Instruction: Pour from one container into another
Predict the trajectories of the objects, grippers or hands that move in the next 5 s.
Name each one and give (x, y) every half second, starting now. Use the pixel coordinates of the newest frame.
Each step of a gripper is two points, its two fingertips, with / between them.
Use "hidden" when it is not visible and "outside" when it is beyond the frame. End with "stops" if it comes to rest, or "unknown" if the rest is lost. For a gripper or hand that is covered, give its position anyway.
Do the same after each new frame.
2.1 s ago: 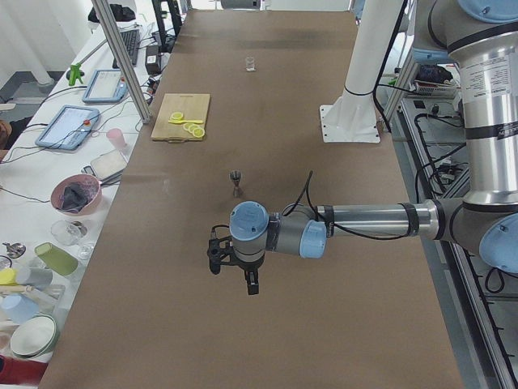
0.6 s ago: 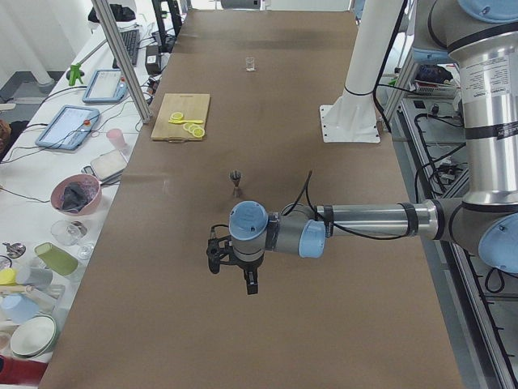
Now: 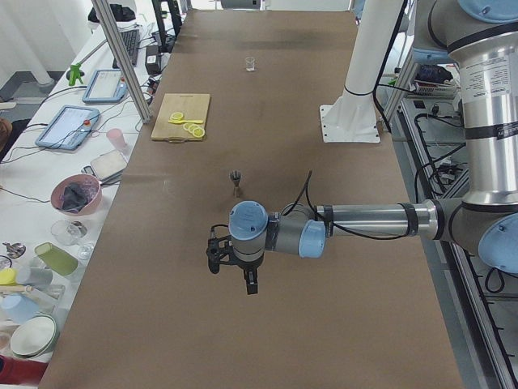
robot's left gripper: (251, 287)/(249, 258) (251, 287)/(248, 259) (251, 288)/(249, 259) (251, 288)/(249, 259) (251, 288)/(249, 259) (251, 287)/(249, 259) (251, 287)/(249, 259) (252, 288)/(249, 259) (250, 290)/(247, 261) (248, 284)/(245, 256) (235, 266)/(230, 239)
robot's right gripper: (256, 8)/(257, 2) (255, 8)/(255, 2) (253, 8)/(252, 3) (252, 12)/(250, 7) (251, 14)/(247, 9) (253, 14)/(249, 11) (257, 18)/(251, 16) (258, 18)/(250, 14) (266, 20)/(257, 16) (273, 23)/(263, 22) (269, 26)/(258, 25)

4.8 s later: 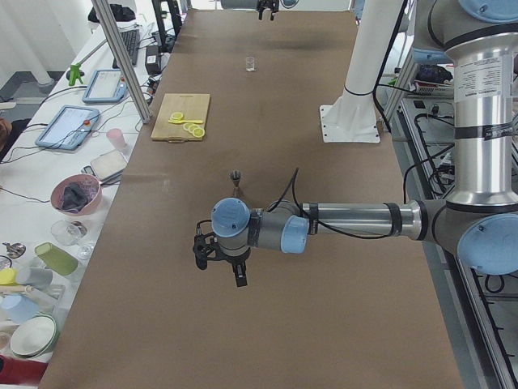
robot's left gripper: (242, 279)/(238, 251) (230, 243)/(225, 218) (229, 206)/(227, 183) (241, 177)/(240, 157) (255, 158)/(251, 139) (269, 168)/(267, 149) (272, 170)/(272, 153) (269, 175)/(269, 159) (259, 178)/(259, 163) (251, 181)/(250, 166) (249, 187)/(246, 171)
robot's right gripper: (273, 25)/(262, 24) (266, 27)/(254, 26) (260, 27)/(248, 26) (263, 26)/(249, 26) (263, 29)/(250, 28) (268, 36)/(255, 34) (270, 42)/(256, 38) (271, 47)/(258, 44) (268, 51)/(255, 48) (262, 55)/(249, 52) (259, 58)/(246, 56)

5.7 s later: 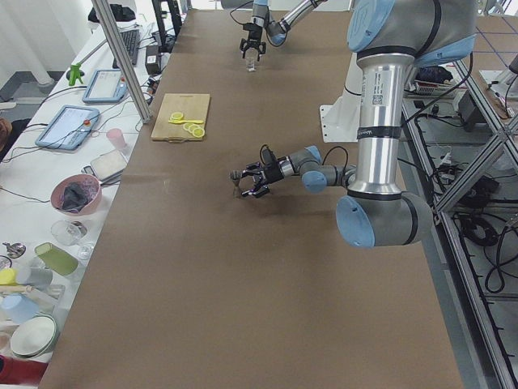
robot's left gripper: (242, 195)/(239, 179) (241, 194)/(237, 177) (239, 195)/(235, 179) (237, 194)/(234, 178) (236, 193)/(232, 177) (236, 193)/(232, 176) (236, 193)/(233, 178) (234, 193)/(232, 181) (233, 193)/(230, 183) (231, 192)/(229, 183) (230, 188)/(229, 184)

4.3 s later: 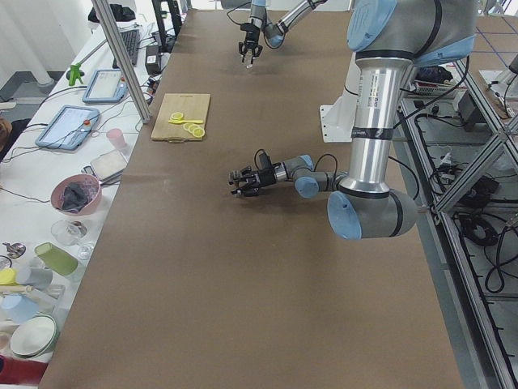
steel double jigger: (236, 184) (234, 182) (233, 180) (234, 162) (236, 139) (239, 125) (244, 118) (248, 112) (250, 106) (250, 100) (246, 95)
small clear glass cup: (248, 61) (245, 58) (242, 56) (236, 53) (230, 51) (232, 53) (241, 57) (246, 60) (243, 58) (239, 56) (235, 54)
robot's left gripper: (232, 193)/(230, 183) (230, 189)/(229, 183) (229, 187)/(229, 183) (229, 175)/(229, 171) (231, 148)/(232, 146) (232, 126)/(234, 123) (236, 122)/(237, 120) (246, 116)/(248, 113) (248, 106)/(251, 104) (244, 102)/(248, 100) (243, 97)/(246, 96)
robot's right gripper: (253, 68)/(245, 66) (250, 65)/(243, 64) (246, 62)/(239, 61) (242, 61)/(234, 58) (235, 59)/(227, 56) (233, 61)/(225, 56) (244, 67)/(235, 63) (252, 69)/(243, 66) (248, 65)/(239, 63) (243, 64)/(234, 62) (240, 64)/(231, 61)

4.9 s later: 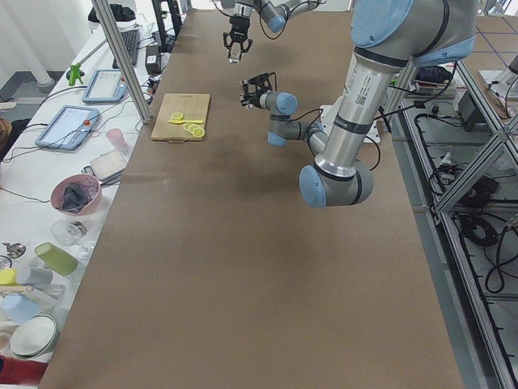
steel double jigger: (245, 94) (247, 98) (249, 102) (251, 106) (251, 107) (252, 108) (252, 108) (252, 102) (253, 95) (254, 90) (257, 89)
robot's left gripper: (242, 97)/(246, 95) (245, 98)/(248, 96) (246, 99)/(250, 97) (248, 107)/(251, 105) (250, 110)/(253, 108) (251, 110)/(255, 109) (251, 108)/(254, 107) (250, 97)/(253, 96) (250, 93)/(254, 92) (253, 93)/(256, 91) (257, 91)/(261, 89)
robot's right gripper: (241, 64)/(231, 62) (239, 63)/(229, 60) (239, 62)/(230, 59) (241, 63)/(232, 60) (242, 63)/(232, 60) (241, 61)/(232, 59) (242, 61)/(233, 58) (240, 58)/(231, 55) (241, 57)/(232, 55) (245, 58)/(236, 57) (251, 62)/(241, 61)

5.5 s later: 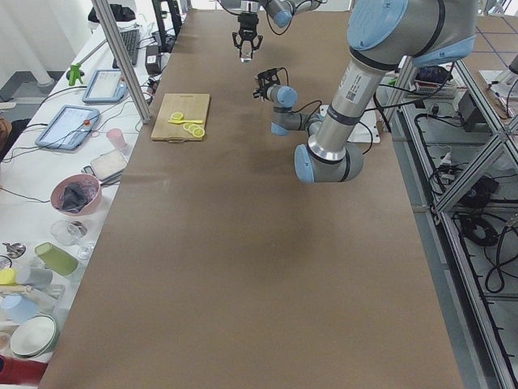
small clear glass cup: (246, 53) (248, 52) (250, 51) (252, 50) (254, 52) (257, 54) (259, 56) (261, 59) stops
robot's right gripper: (254, 60)/(244, 59) (255, 58)/(245, 57) (254, 58)/(244, 57) (257, 59)/(247, 58) (263, 61)/(253, 60) (265, 63)/(255, 62) (266, 65)/(257, 65) stops

